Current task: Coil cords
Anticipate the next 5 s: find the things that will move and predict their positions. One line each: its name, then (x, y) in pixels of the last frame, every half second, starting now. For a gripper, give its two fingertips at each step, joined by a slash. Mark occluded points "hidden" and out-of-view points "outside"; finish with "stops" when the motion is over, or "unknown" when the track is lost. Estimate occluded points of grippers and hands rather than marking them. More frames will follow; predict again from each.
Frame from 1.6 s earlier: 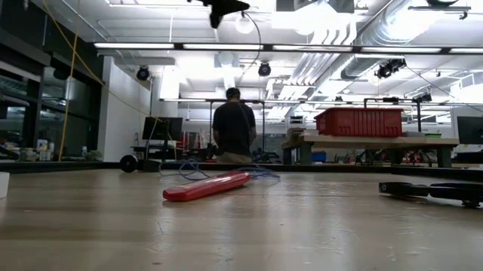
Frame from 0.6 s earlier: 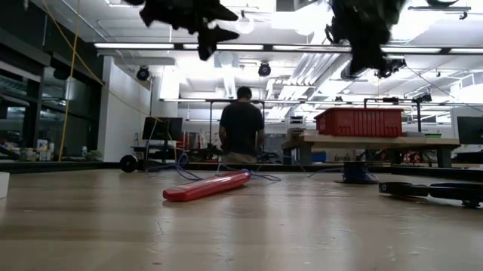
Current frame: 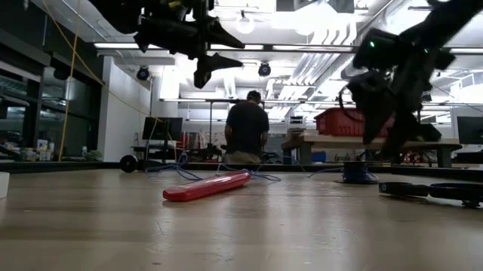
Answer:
black wire spool: (357, 172) (357, 172) (356, 173) (339, 139) (305, 66) (277, 8) (273, 5) (269, 2) (266, 1) hidden (220, 2)
blue wire: (239, 169) (239, 169) (239, 169) (236, 167) (231, 163) (226, 159) (225, 157) (225, 156) (223, 156) (221, 155) (217, 154)
robot's left gripper: (241, 59)/(243, 42) (241, 60)/(244, 44) (241, 63)/(245, 48) (242, 59)/(245, 45) (246, 18)/(247, 4) (246, 4)/outside outside outside outside outside outside
robot's right gripper: (364, 145)/(380, 157) (357, 154)/(373, 168) (354, 160)/(365, 171) (348, 157)/(349, 158) (288, 50)/(288, 50) outside outside outside outside outside outside/(265, 4)

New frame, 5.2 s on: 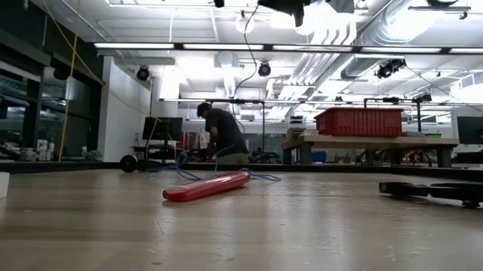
black wire spool: (220, 2) (219, 1) (213, 1) hidden hidden hidden (217, 20) (198, 1) hidden hidden hidden
blue wire: (216, 154) (214, 154) (213, 154) (214, 154) (219, 154) (223, 154) (227, 155) (230, 158) stops
robot's right gripper: outside/(258, 4) outside outside outside (254, 5)/(254, 5) (283, 3)/(283, 3) outside (262, 26)/(262, 26) (258, 24)/(262, 35) outside outside

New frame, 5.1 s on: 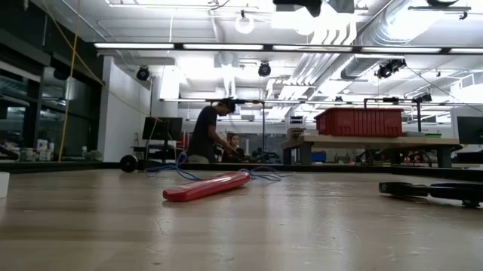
blue wire: (228, 160) (230, 158) (232, 157) (232, 157) (231, 157) (231, 157) (231, 157) (233, 156) (236, 155) (229, 156) (239, 155)
robot's right gripper: outside/(274, 3) outside outside outside outside outside (235, 6)/(235, 6) outside outside (257, 9)/(257, 9) outside

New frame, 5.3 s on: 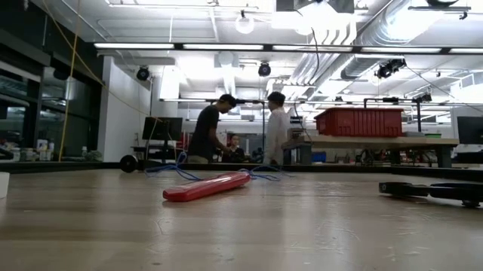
black wire spool: hidden hidden hidden (190, 8) hidden hidden (143, 70) hidden hidden hidden (134, 66)
blue wire: (246, 154) (230, 151) (235, 151) (248, 148) (238, 145) (237, 146) (238, 149) (241, 149) (244, 144) stops
robot's left gripper: outside outside outside outside outside outside (144, 53)/(144, 53) outside outside outside (200, 8)/(200, 8)
robot's right gripper: outside (250, 28)/(250, 28) (290, 16)/(290, 16) outside (273, 11)/(273, 11) (271, 21)/(271, 21) outside outside (269, 10)/(269, 10) (302, 3)/(302, 3) outside

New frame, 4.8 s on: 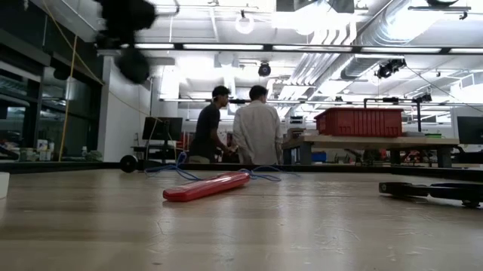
black wire spool: (134, 66) hidden hidden (82, 49) (215, 31) hidden hidden (218, 1) (223, 1) (231, 2) (236, 2)
blue wire: (241, 143) (243, 139) (239, 134) (241, 139) (258, 133) (248, 132) (249, 133) (251, 133) (261, 139) (276, 149) (285, 154)
robot's left gripper: (133, 47)/(133, 47) outside outside (92, 26)/(92, 26) (209, 16)/(209, 16) outside outside outside outside outside outside
robot's right gripper: outside outside (276, 9)/(276, 9) outside outside outside (252, 13)/(252, 13) (267, 19)/(267, 19) (277, 15)/(278, 23) outside outside

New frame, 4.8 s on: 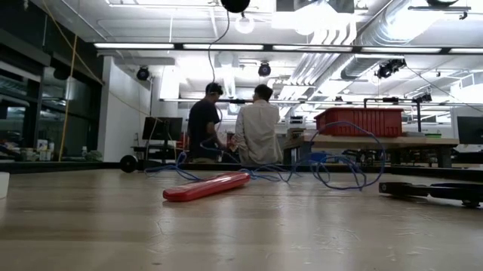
robot's left gripper: outside outside outside outside outside (226, 0)/outside outside (229, 1)/outside (232, 9)/(238, 0) (236, 7)/(236, 6) (228, 28)/(228, 28)

